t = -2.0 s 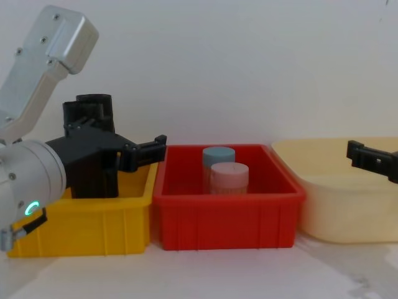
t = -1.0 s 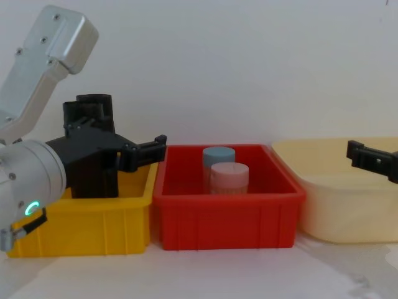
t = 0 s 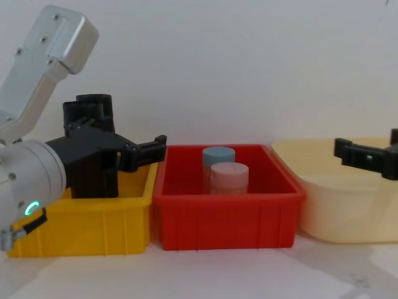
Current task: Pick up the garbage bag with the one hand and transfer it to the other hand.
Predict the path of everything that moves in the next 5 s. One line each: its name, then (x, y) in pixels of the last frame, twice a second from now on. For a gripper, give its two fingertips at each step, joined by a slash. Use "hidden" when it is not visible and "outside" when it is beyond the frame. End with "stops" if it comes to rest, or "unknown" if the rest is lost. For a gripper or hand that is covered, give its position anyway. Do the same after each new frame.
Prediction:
pink-lidded toothpick jar: (229, 195) (229, 195) (229, 195) (229, 195) (229, 195) (229, 195) (232, 191) (243, 173) (288, 110) (348, 92) (369, 128)
right gripper: (344, 156)/(337, 147) (306, 159)/(314, 145) (268, 162)/(292, 142) (229, 166)/(269, 140) (221, 173)/(257, 149) (213, 180)/(244, 159) (212, 179)/(238, 163) (225, 160)/(244, 151) (271, 95)/(288, 89) (330, 78)/(347, 72) (355, 100)/(372, 98)

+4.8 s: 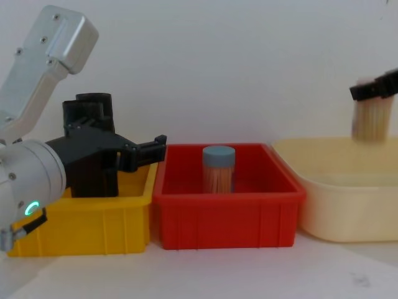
pink-lidded toothpick jar: (372, 110) (363, 156) (359, 174) stops
black garbage bag roll: (87, 163) (87, 163) (87, 163) (87, 163) (87, 163) (87, 163) (90, 163) (98, 163) (113, 144) (139, 99) (165, 54)
left gripper: (163, 153)/(164, 141) (163, 153)/(164, 141) (163, 154)/(164, 143) (146, 159)/(148, 150) (112, 153)/(108, 143) (96, 141)/(85, 132) (117, 139)/(103, 134) (130, 142)/(117, 139) (141, 123)/(130, 121) (166, 76)/(156, 76) (192, 29)/(182, 30)
right gripper: (352, 93)/(369, 90) (359, 111)/(375, 110) (363, 120)/(378, 120) stops

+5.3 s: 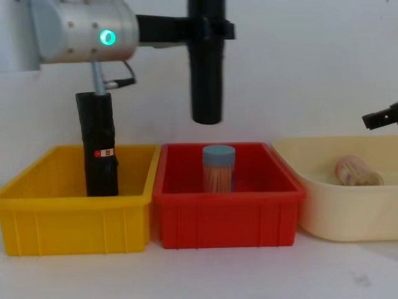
black garbage bag roll: (206, 57) (245, 73) (258, 80) (263, 83) (264, 84) (264, 84) (264, 84) (263, 84) (263, 83) (274, 83) (314, 86)
left gripper: (233, 31)/(222, 33) (271, 48)/(263, 46) (285, 55)/(277, 53) (290, 59)/(283, 56) (291, 60)/(284, 57) (292, 60)/(284, 57) (291, 60)/(284, 57) (291, 60)/(284, 57) (295, 59)/(289, 56) (299, 58)/(294, 55) (301, 58)/(295, 55)
right gripper: (365, 122)/(380, 121) (362, 121)/(376, 119) (339, 121)/(353, 119) (304, 123)/(317, 121) (278, 124)/(293, 121) (255, 113)/(271, 110) (243, 113)/(260, 110) (231, 113)/(249, 109) (232, 113)/(247, 109) (246, 112)/(260, 108) (287, 113)/(301, 109)

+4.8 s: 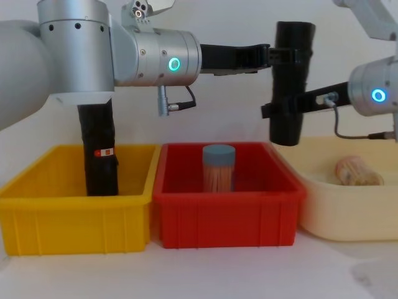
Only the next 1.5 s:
black garbage bag roll: (290, 83) (349, 92) (362, 122) (376, 152)
right gripper: (263, 111)/(277, 108) (323, 115)/(336, 111) (334, 134)/(349, 129) (345, 153)/(362, 146)

